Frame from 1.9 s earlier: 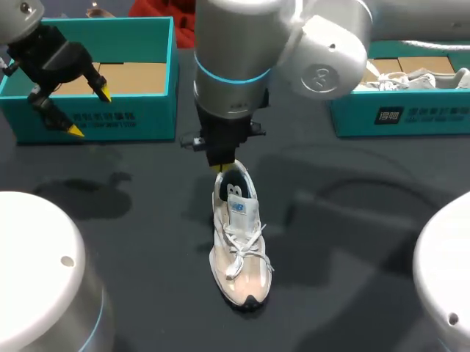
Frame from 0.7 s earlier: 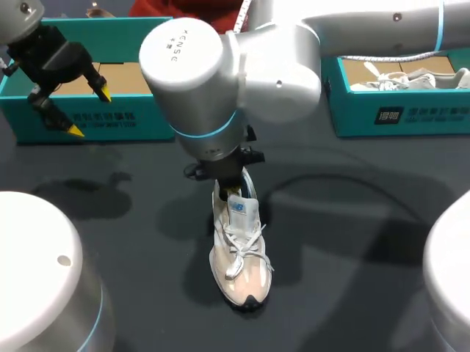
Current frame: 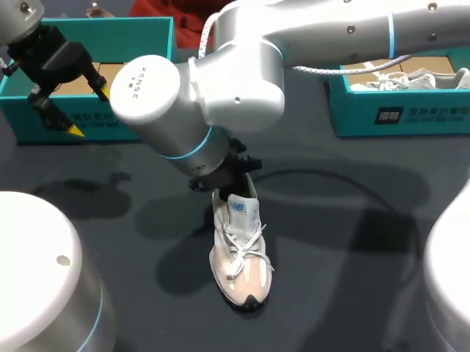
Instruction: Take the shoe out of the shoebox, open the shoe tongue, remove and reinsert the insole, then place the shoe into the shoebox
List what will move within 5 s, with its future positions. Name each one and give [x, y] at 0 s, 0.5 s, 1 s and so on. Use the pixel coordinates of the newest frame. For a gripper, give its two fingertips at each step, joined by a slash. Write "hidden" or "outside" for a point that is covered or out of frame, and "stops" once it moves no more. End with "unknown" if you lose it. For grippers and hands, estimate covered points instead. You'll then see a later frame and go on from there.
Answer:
robot's right gripper: [243, 195]/[243, 195] [246, 204]/[246, 203] [250, 207]/[250, 206] [242, 209]/[242, 209] [240, 203]/[240, 203] [239, 210]/[239, 210] [234, 203]/[236, 202] [221, 210]/[244, 205] [212, 213]/[252, 203] [217, 217]/[258, 208] [224, 233]/[266, 228]

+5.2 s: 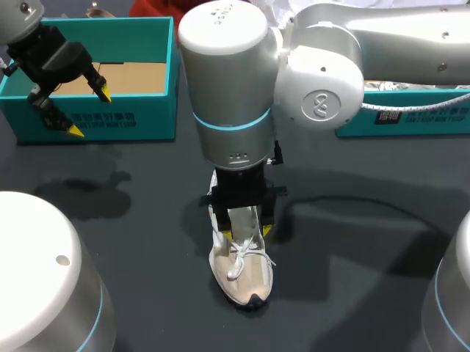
robot's right gripper: [230, 238]/[260, 234] [232, 222]/[247, 218] [230, 212]/[240, 209] [231, 211]/[241, 208] [229, 207]/[239, 204] [208, 193]/[227, 174] [202, 200]/[214, 163] [216, 195]/[210, 159] [215, 188]/[209, 154] [221, 187]/[214, 157] [227, 190]/[221, 169]

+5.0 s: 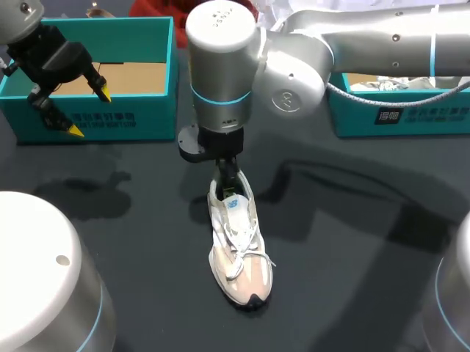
white and beige sneaker: [238, 236] [238, 236] [253, 221] [269, 206] [284, 191] [322, 159] [359, 126] [379, 98] [405, 54] [434, 33] [463, 12]
dark insole: [238, 239] [238, 239] [253, 224] [269, 209] [284, 194] hidden hidden hidden hidden hidden hidden
robot's right gripper: [227, 190]/[221, 169] [227, 193]/[221, 174] [225, 188]/[223, 181] [238, 178]/[237, 171] [273, 135]/[272, 128] [294, 121]/[292, 114] [349, 65]/[347, 58] [356, 59]/[354, 51] outside outside outside

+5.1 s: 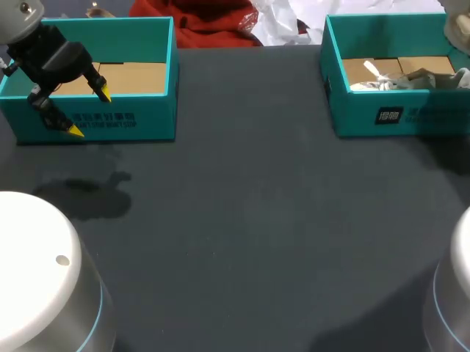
white and beige sneaker: [469, 7] [464, 21] [448, 23] [427, 14] [412, 7] [409, 6] [410, 15] [411, 29] [409, 34] [408, 41] [406, 47]
robot's right gripper: outside outside outside outside outside outside outside [469, 23]/outside [467, 26]/outside [464, 34]/outside [458, 42]/[465, 40]

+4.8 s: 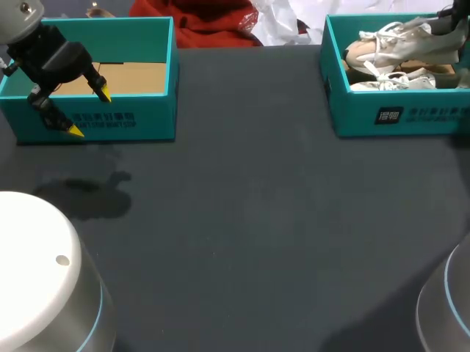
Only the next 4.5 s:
white and beige sneaker: [407, 45] [405, 51] [402, 54] stops
robot's left gripper: [105, 104]/[82, 135] [105, 104]/[82, 135] [105, 104]/[82, 135] [105, 104]/[82, 135] [105, 104]/[82, 135] [105, 104]/[82, 135] [105, 104]/[82, 135] [105, 104]/[82, 135] [88, 85]/[78, 116] [63, 71]/[73, 95]
robot's right gripper: [460, 38]/[467, 36] [455, 48]/[462, 46] [451, 54]/[459, 53] [447, 59]/[454, 58] [443, 58]/[454, 56] [438, 54]/[457, 51] [429, 39]/[463, 34] [421, 19]/[457, 16] [412, 23]/[449, 18] [410, 29]/[448, 24]

